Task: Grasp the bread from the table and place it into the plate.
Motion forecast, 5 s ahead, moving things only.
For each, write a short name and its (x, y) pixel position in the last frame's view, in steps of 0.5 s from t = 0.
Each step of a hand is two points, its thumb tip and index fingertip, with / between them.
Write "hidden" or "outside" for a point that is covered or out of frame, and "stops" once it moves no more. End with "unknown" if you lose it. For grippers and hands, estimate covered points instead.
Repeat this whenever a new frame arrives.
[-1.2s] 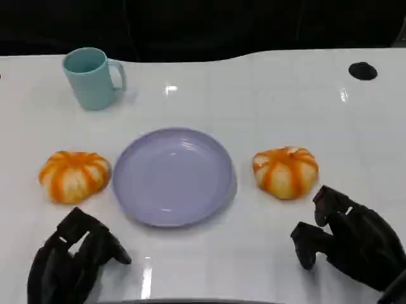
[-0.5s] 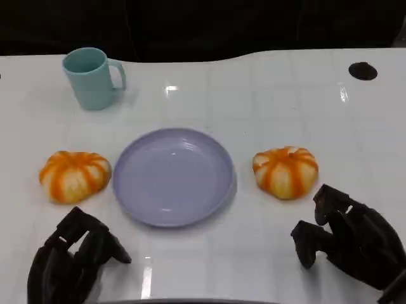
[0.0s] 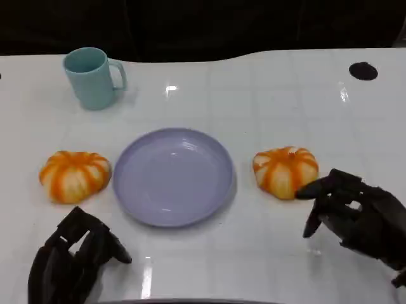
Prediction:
orange striped bread: (285, 172) (285, 172) (285, 172) (285, 172) (285, 172) (285, 172) (282, 171) (278, 166) (261, 152) (217, 129) (179, 147)
hand on the left: (130, 262)/(107, 232) (132, 261)/(109, 230) (133, 260)/(111, 228) (134, 261)/(112, 229) (135, 260)/(112, 228) (136, 260)/(113, 228) (136, 261)/(113, 230) (135, 264)/(112, 232) (136, 264)/(113, 232) (138, 264)/(116, 232) (140, 264)/(118, 232)
hand on the right: (305, 236)/(296, 195) (314, 235)/(295, 176) (319, 232)/(290, 160) (312, 217)/(278, 150) (308, 211)/(271, 152) (294, 214)/(258, 159) (275, 210)/(244, 165) (263, 199)/(242, 171) (242, 186)/(229, 161) (202, 165)/(187, 138) (164, 180)/(147, 155)

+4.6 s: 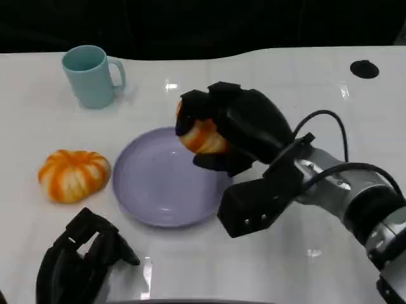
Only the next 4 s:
orange striped bread: (208, 125) (172, 152) (162, 173) (154, 190) stops
hand on the right: (193, 161)/(179, 134) (157, 184)/(140, 160) (153, 188)/(128, 149) (152, 188)/(119, 136) (165, 176)/(137, 124) (202, 172)/(202, 131) (246, 196)/(258, 155) (295, 236)/(308, 190) (324, 261)/(339, 212)

